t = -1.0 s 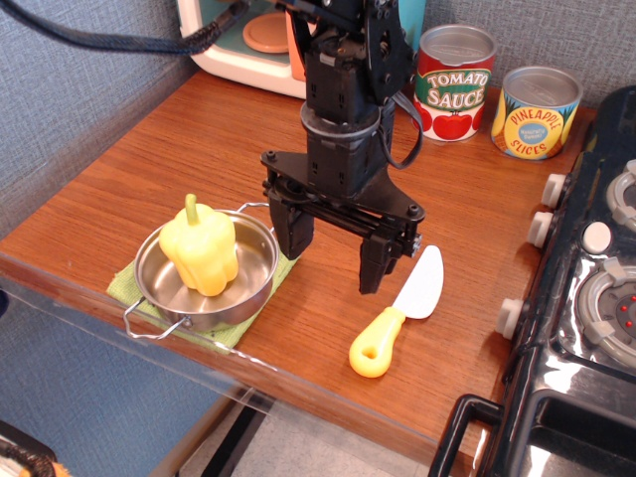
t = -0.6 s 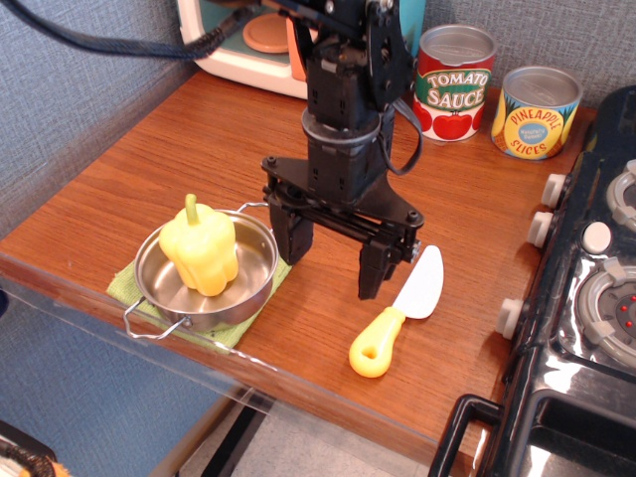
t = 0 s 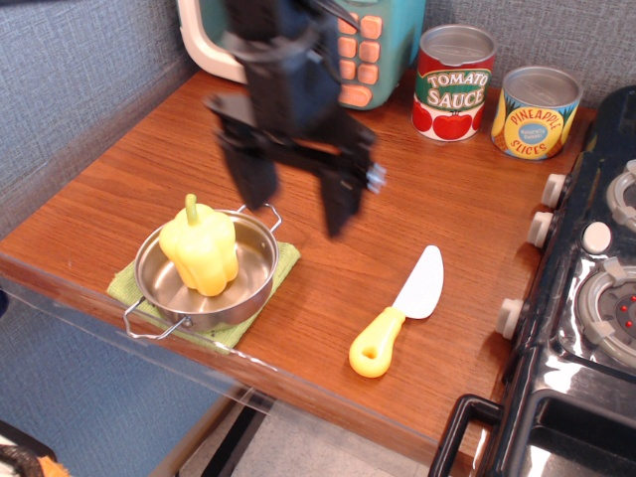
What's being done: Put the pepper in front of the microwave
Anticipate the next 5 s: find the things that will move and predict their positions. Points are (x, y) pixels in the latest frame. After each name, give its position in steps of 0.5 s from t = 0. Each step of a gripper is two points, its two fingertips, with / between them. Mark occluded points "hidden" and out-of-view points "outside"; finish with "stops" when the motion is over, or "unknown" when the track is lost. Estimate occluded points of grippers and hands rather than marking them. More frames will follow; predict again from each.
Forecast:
yellow bell pepper: (201, 247) (201, 247) (199, 247) (199, 178) (200, 108) (200, 60) (194, 104) (196, 110) (196, 110) (200, 111) (202, 110)
black robot gripper: (258, 206)/(336, 234) (181, 194)/(255, 219) (150, 218)/(222, 240) (153, 158)/(225, 172) (156, 98)/(228, 105) (159, 58)/(229, 60) (159, 101)/(221, 104) (164, 106)/(223, 111) (164, 106)/(226, 110) (168, 107)/(232, 112) (174, 109)/(238, 119)

